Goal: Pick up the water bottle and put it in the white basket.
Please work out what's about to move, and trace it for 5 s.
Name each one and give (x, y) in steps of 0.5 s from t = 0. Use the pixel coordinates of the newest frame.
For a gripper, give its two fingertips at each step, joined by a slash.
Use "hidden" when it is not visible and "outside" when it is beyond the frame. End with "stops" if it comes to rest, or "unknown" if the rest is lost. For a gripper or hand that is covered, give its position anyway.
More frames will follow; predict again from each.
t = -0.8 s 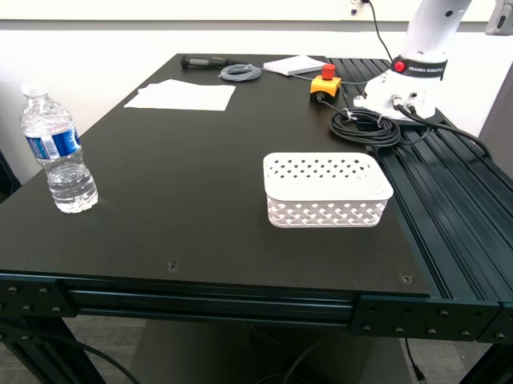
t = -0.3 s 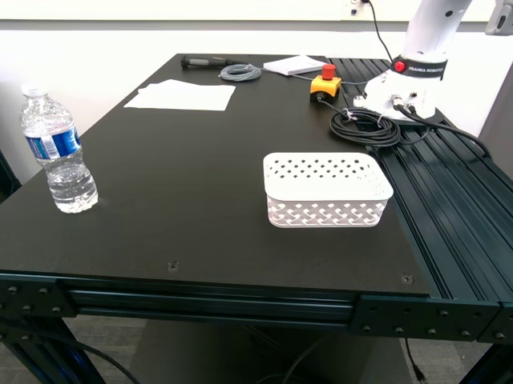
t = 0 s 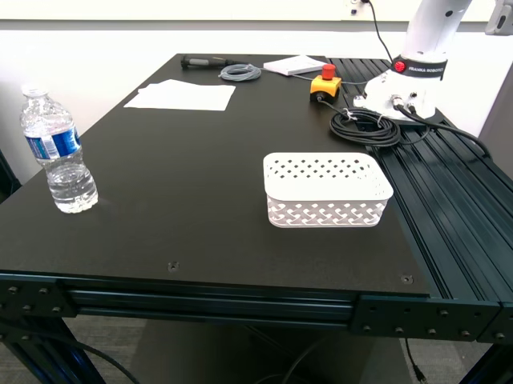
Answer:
clear water bottle with blue label: (59, 150) (59, 150) (59, 150) (59, 150) (59, 150) (59, 150) (59, 150) (59, 150) (61, 148) (75, 136) (143, 99)
black robot gripper: outside outside outside outside (52, 108)/(59, 97) (59, 102)/(65, 95) (32, 97)/(64, 90) (4, 85)/(36, 82) (25, 89)/(52, 84) (70, 110)/(83, 96) (135, 71)/(146, 58)

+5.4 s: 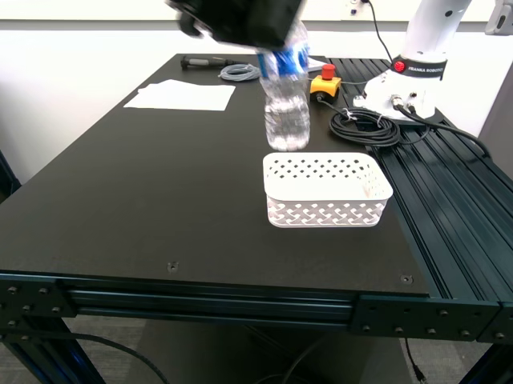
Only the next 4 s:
clear water bottle with blue label: (285, 77) (326, 117) (332, 143) (324, 152) stops
black robot gripper: (283, 46)/(297, 34) (326, 85)/(338, 72) (333, 67)/(343, 60) (330, 10)/(347, 10) (329, 10)/(344, 11) (327, 10)/(347, 11) (323, 10)/(353, 12) (318, 10)/(358, 12) (316, 10)/(361, 12)

